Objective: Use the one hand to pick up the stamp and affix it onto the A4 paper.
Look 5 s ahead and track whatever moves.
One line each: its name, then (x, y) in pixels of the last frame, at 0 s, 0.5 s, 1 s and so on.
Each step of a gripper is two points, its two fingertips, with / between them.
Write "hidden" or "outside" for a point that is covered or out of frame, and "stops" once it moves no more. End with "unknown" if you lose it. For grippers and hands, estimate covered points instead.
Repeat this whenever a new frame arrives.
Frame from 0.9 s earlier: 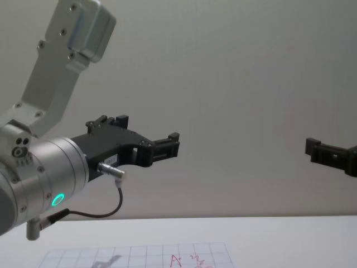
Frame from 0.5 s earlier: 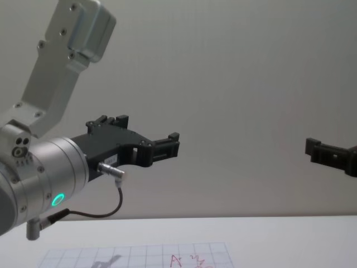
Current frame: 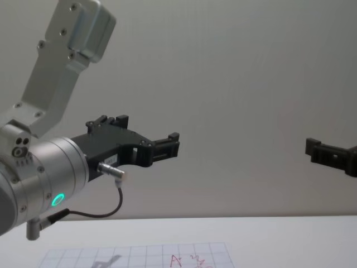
brown wooden stamp: hidden hidden hidden hidden hidden hidden hidden hidden (355, 241) (316, 207) (237, 203)
right gripper: (310, 146)/(356, 132) (330, 173)/(356, 158) outside outside outside outside outside outside outside (312, 196)/(326, 190) (234, 192)/(248, 186)

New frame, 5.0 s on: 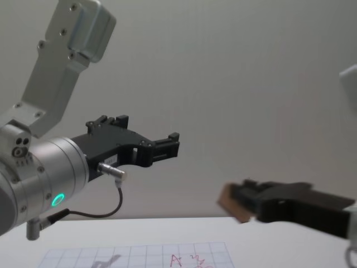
brown wooden stamp: (237, 203) (195, 245) (187, 264) (189, 265) (190, 267) (205, 232) (259, 179) (345, 202) hidden hidden hidden
grid paper with red markings: (138, 257) (138, 257) (138, 257) (141, 258) (143, 259) (146, 253) stops
right gripper: (234, 192)/(248, 186) (189, 234)/(202, 226) (185, 265)/(198, 256) (188, 266)/(200, 261) (190, 267)/(203, 267) (199, 225)/(213, 218) (254, 170)/(268, 165) (342, 192)/(356, 187) outside outside outside

